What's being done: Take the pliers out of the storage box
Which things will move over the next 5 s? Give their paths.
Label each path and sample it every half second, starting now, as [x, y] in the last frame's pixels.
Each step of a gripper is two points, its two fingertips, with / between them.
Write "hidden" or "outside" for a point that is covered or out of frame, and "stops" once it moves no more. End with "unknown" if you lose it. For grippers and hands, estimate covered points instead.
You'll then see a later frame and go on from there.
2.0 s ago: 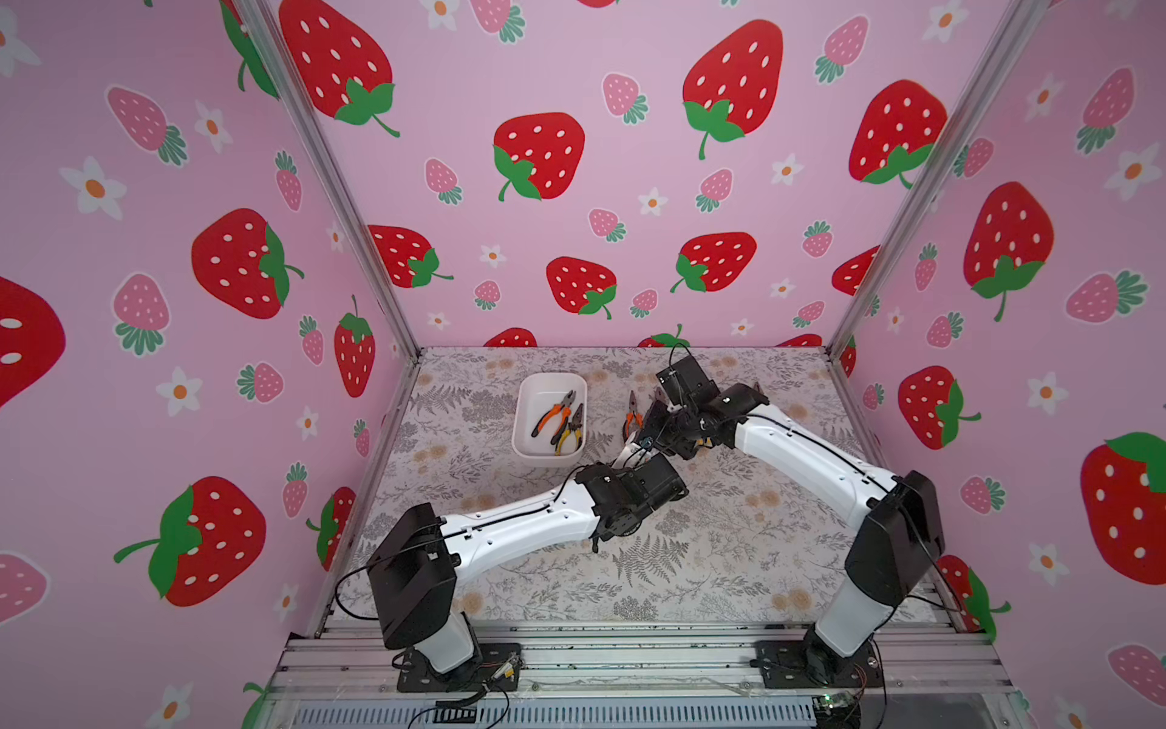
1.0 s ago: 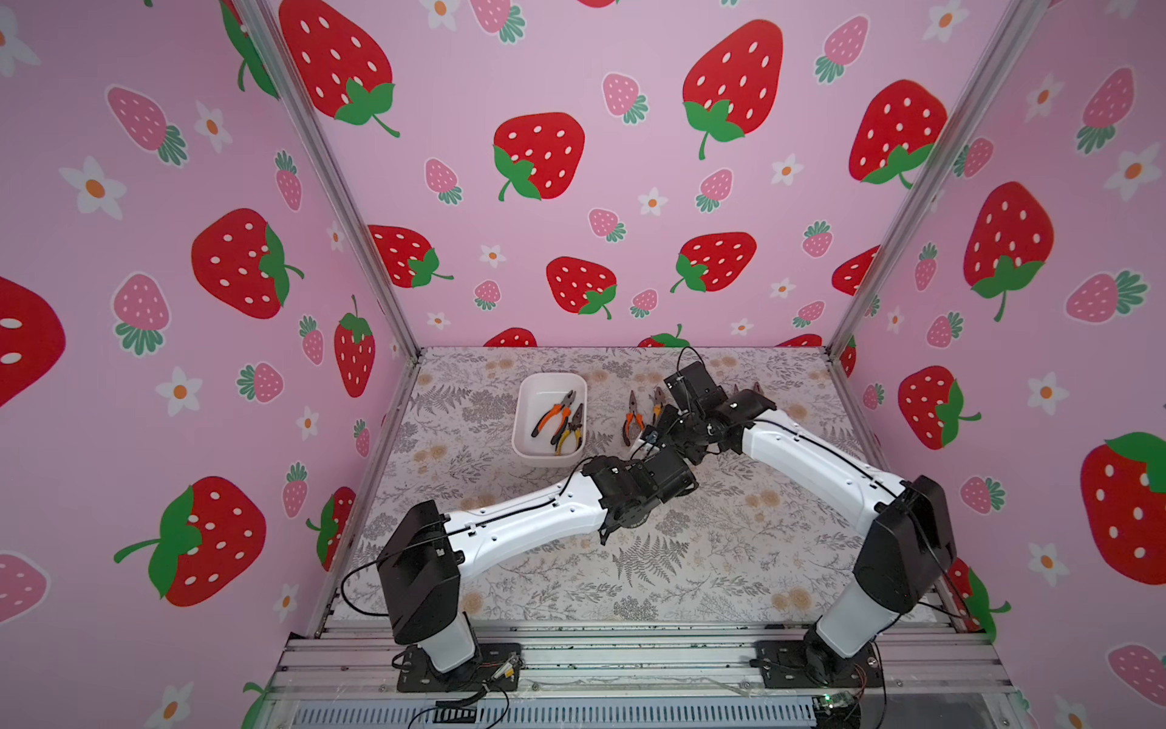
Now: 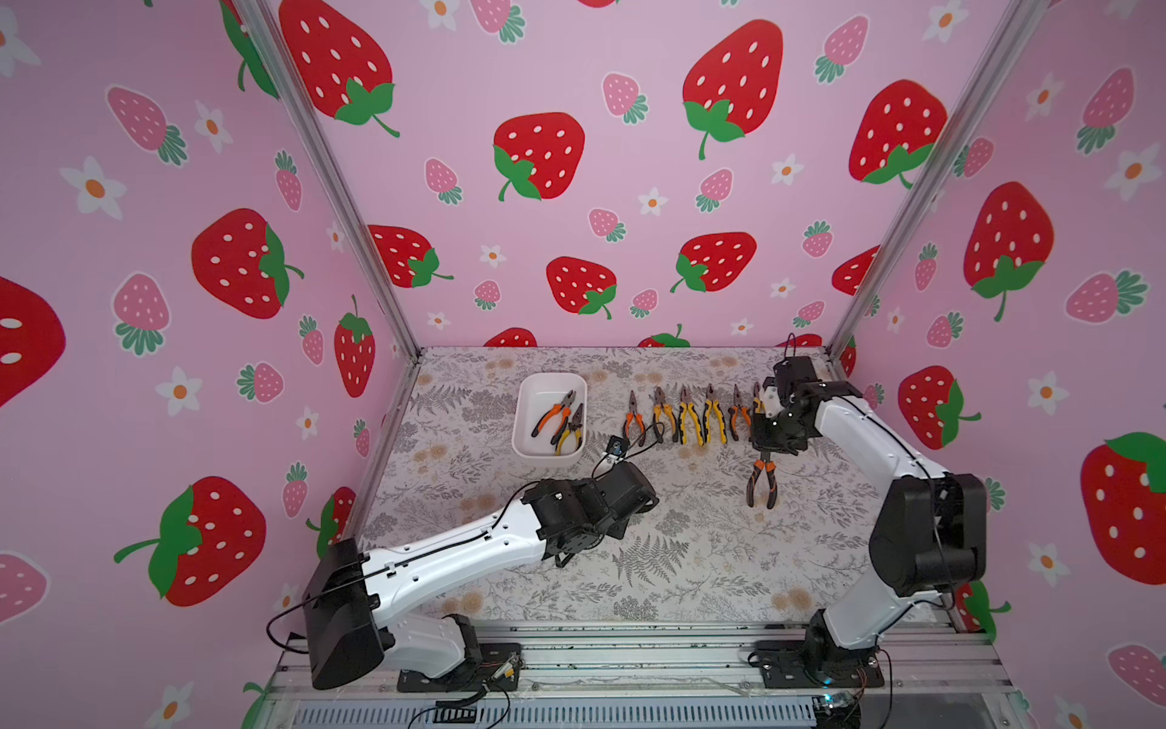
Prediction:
orange and black long-nose pliers: [763, 476] [751, 493] [749, 495] [749, 496] [749, 496] [749, 496] [749, 496] hidden hidden hidden hidden
robot's left gripper: [598, 493]/[617, 501] [600, 494]/[619, 501] [600, 494]/[619, 502] [600, 494]/[619, 501] [600, 494]/[619, 501] [586, 484]/[605, 490] [539, 451]/[556, 454] [540, 422]/[554, 425] [531, 425]/[544, 428] [533, 427]/[545, 429] [538, 431]/[542, 432]
robot's right gripper: [752, 445]/[759, 445] [742, 468]/[749, 469] [738, 474]/[745, 474] [735, 473]/[743, 473] [733, 472]/[743, 473] [749, 435]/[764, 436] [710, 482]/[724, 481] [705, 501]/[719, 500] stops

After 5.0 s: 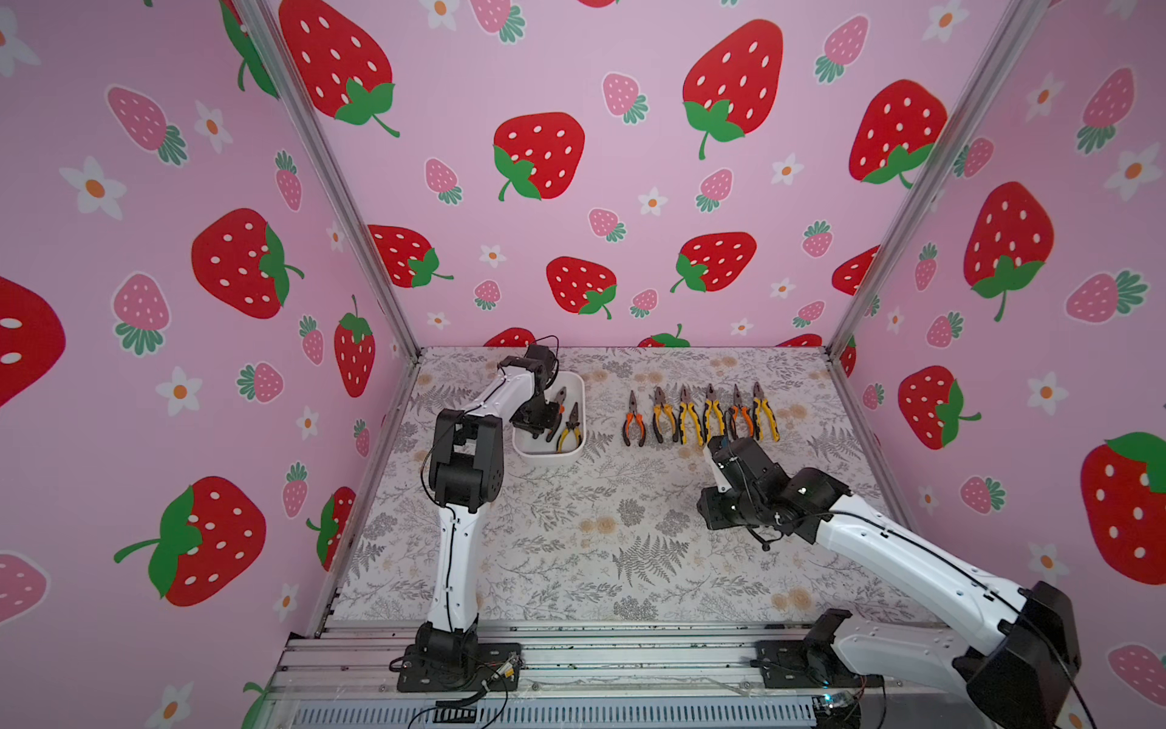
orange-handled combination pliers: [550, 414] [553, 405] [561, 383] hidden [611, 446] [616, 445] [616, 447] [618, 448] [629, 452] [676, 469] [702, 485]
robot's left gripper: [538, 431]/[542, 432] [531, 428]/[536, 429] [557, 440]/[562, 441] [568, 469]/[573, 472] [576, 469]/[581, 472] [584, 470]/[588, 472] [589, 464]/[593, 466] [590, 465]/[595, 468] [589, 463]/[603, 470] [578, 468]/[592, 473] [579, 479]/[592, 484]
robot's right gripper: [702, 509]/[716, 507] [704, 508]/[718, 507] [669, 470]/[685, 469] [638, 425]/[657, 431] [629, 406]/[647, 416] [624, 413]/[643, 423] [622, 425]/[634, 432] [625, 428]/[635, 433] [634, 434]/[645, 438] [671, 442]/[682, 442] [692, 459]/[701, 457]

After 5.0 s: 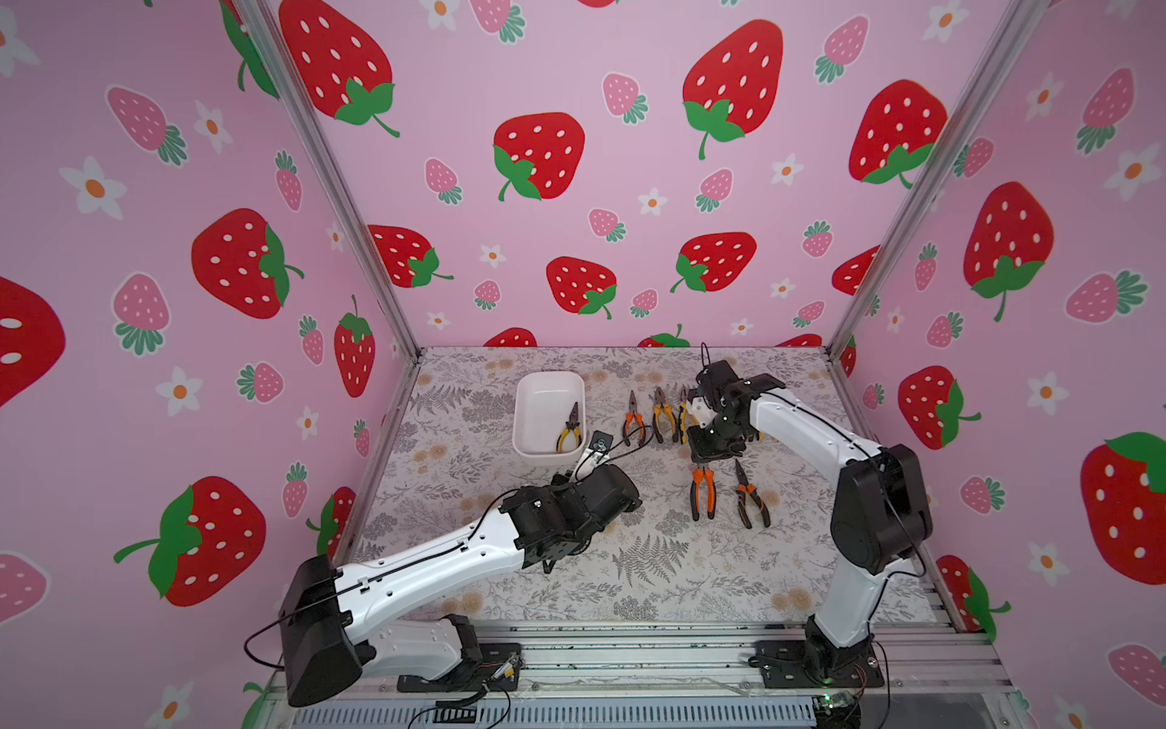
robot's left gripper: [579, 479]/[592, 484] [582, 481]/[595, 486] [583, 481]/[596, 486] [583, 482]/[596, 487] [583, 482]/[596, 487] [583, 482]/[596, 487] [582, 481]/[595, 487] [543, 458]/[559, 461] [556, 443]/[570, 445] [552, 447]/[563, 449] [555, 444]/[558, 444]
robot's right gripper: [692, 461]/[702, 459] [701, 470]/[711, 469] [713, 481]/[722, 480] [714, 482]/[724, 481] [714, 482]/[724, 481] [713, 481]/[725, 480] [713, 478]/[729, 477] [724, 432]/[742, 431] [720, 478]/[739, 476] [721, 488]/[739, 486] [718, 491]/[735, 489]

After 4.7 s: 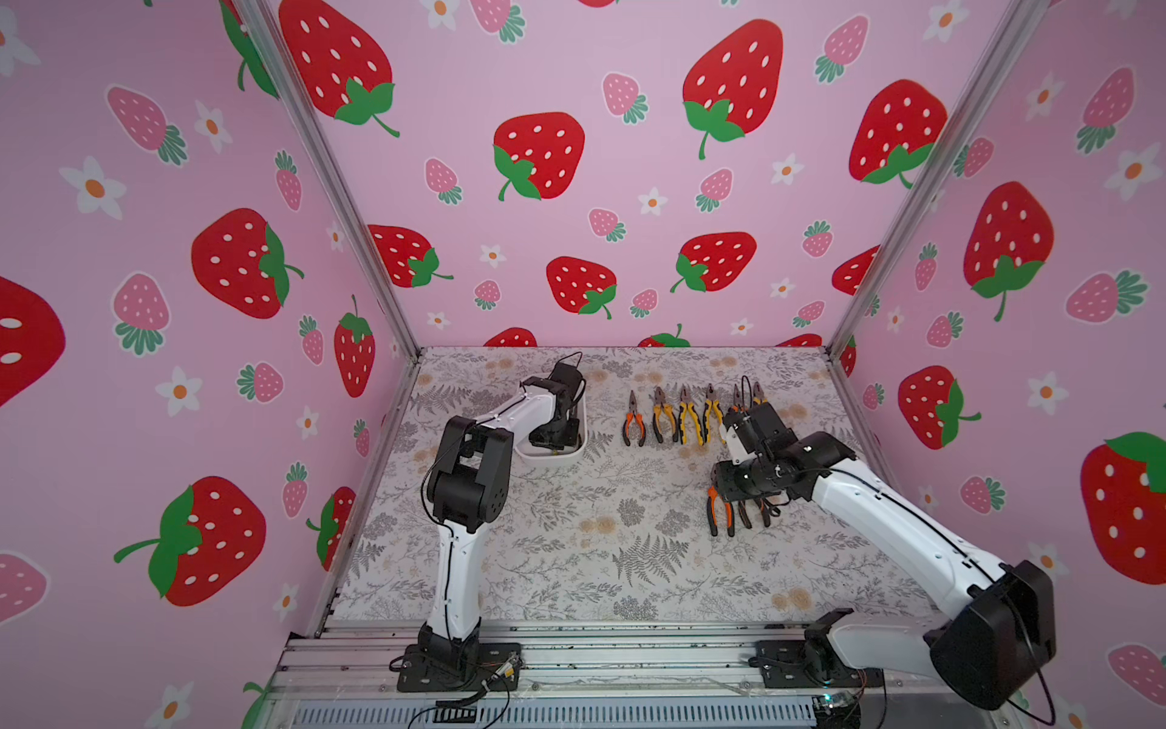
robot's left gripper: [557, 447]/[559, 447] [552, 425]/[555, 425] [563, 429]/[566, 430] [584, 473]/[587, 474] [583, 468]/[586, 470] [585, 469]/[588, 471] stops
robot's right gripper: [719, 488]/[736, 486] [717, 491]/[735, 490] [693, 481]/[710, 480] [656, 435]/[674, 440] [637, 399]/[656, 411] [620, 415]/[641, 426] [621, 410]/[641, 421] [612, 406]/[634, 413] [612, 421]/[635, 426] [625, 439]/[641, 444] [623, 443]/[638, 449]

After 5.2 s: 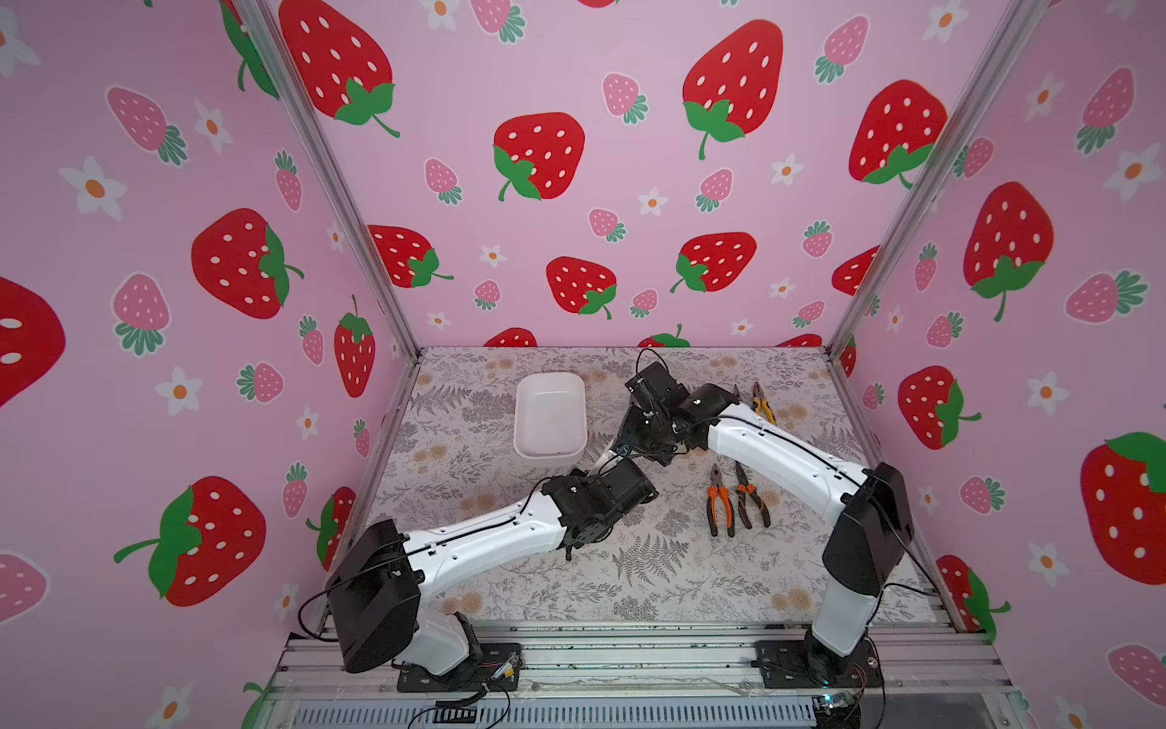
yellow-handled pliers: hidden hidden hidden hidden hidden [623, 456] [623, 456] hidden hidden hidden [675, 459]
robot's right gripper: [621, 444]/[635, 451] [612, 445]/[626, 455] [609, 448]/[621, 456] [623, 446]/[636, 455] [620, 440]/[633, 450] [618, 435]/[633, 445] [619, 438]/[633, 446] [618, 445]/[632, 453] [616, 451]/[626, 457] [632, 443]/[642, 446] [677, 436]/[687, 438]

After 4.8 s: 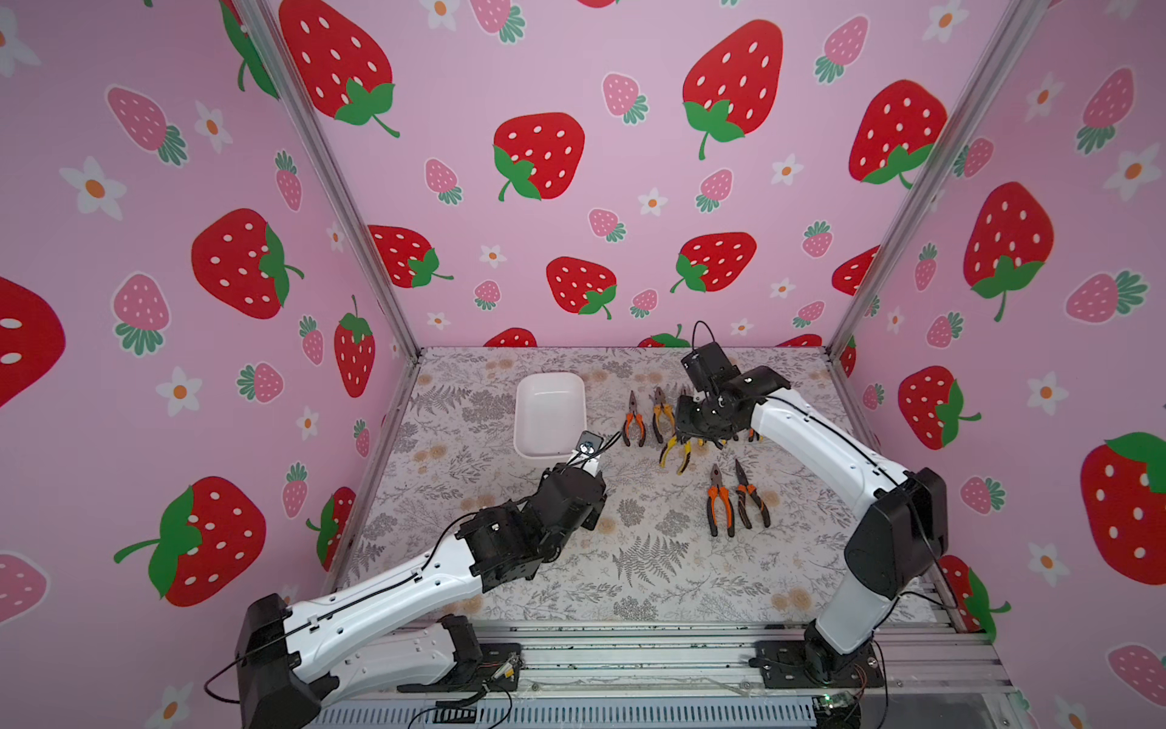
yellow-handled pliers: [680, 448] [665, 479] [669, 488] [673, 496] [680, 501] [681, 501] [683, 501] stops
robot's left gripper: [580, 466]/[600, 475] [580, 481]/[598, 490] stops
robot's right gripper: [678, 428]/[688, 430] [661, 457]/[670, 457] [658, 466]/[666, 466] [667, 476]/[676, 476] [678, 483]/[686, 483] [680, 485]/[689, 485] [680, 485]/[691, 485] [682, 482]/[697, 482] [686, 484]/[695, 483] [689, 488]/[698, 488] [686, 482]/[705, 482]

